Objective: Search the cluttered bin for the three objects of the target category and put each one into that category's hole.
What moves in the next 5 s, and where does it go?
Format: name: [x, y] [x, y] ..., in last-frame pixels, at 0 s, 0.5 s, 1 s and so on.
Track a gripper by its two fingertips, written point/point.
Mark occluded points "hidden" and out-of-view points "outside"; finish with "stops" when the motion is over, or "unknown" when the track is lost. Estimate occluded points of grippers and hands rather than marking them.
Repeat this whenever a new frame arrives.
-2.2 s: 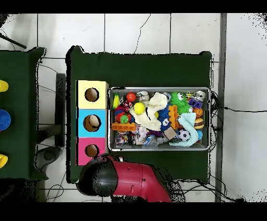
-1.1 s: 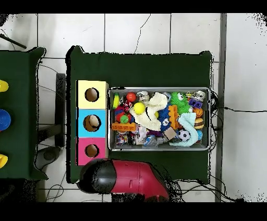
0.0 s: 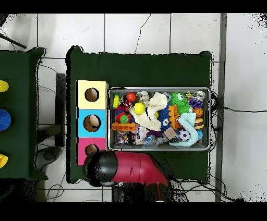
gripper: [108, 165]/[117, 164] [108, 163]/[117, 162] [113, 159]/[123, 159] [125, 156]/[134, 156] [128, 153]/[137, 152] [130, 147]/[138, 146] [131, 143]/[140, 142] [134, 140]/[142, 139] [134, 139]/[143, 138] [139, 140]/[147, 139] [145, 139]/[154, 138]

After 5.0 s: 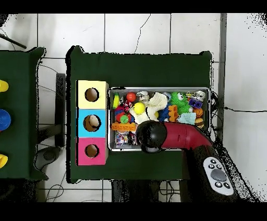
gripper: [145, 139]/[154, 138] [149, 136]/[157, 135] [150, 135]/[158, 134] [151, 136]/[159, 135] [152, 135]/[160, 134] [151, 135]/[160, 134] [150, 135]/[158, 134] [149, 135]/[158, 134] [147, 137]/[155, 135] [143, 135]/[151, 134] [143, 135]/[151, 134]

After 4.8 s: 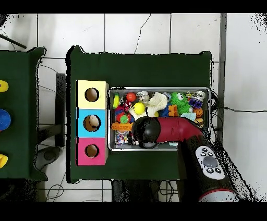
gripper: [143, 135]/[151, 134] [143, 135]/[151, 134] [144, 132]/[152, 131] [147, 125]/[155, 124] [152, 121]/[160, 120] [152, 121]/[160, 120] [152, 122]/[160, 121] [151, 123]/[159, 122] [151, 123]/[159, 122] [150, 124]/[158, 122] [139, 126]/[147, 124]

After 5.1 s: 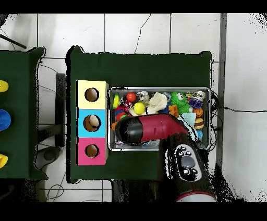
gripper: [135, 128]/[143, 126] [127, 136]/[135, 133] [126, 136]/[134, 133] [125, 139]/[133, 136] [123, 143]/[130, 141] [120, 144]/[127, 142] [126, 144]/[133, 142] [130, 140]/[138, 139] [130, 139]/[138, 138] [130, 139]/[137, 137] [127, 138]/[135, 136]

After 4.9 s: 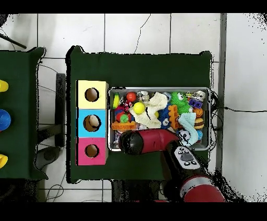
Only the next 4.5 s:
gripper: [128, 138]/[136, 136] [122, 135]/[129, 132] [115, 132]/[122, 129] [115, 129]/[122, 126] [116, 130]/[124, 126] [124, 130]/[132, 127] [125, 130]/[133, 127] [131, 125]/[138, 122] [136, 122]/[143, 118] [145, 114]/[151, 110]

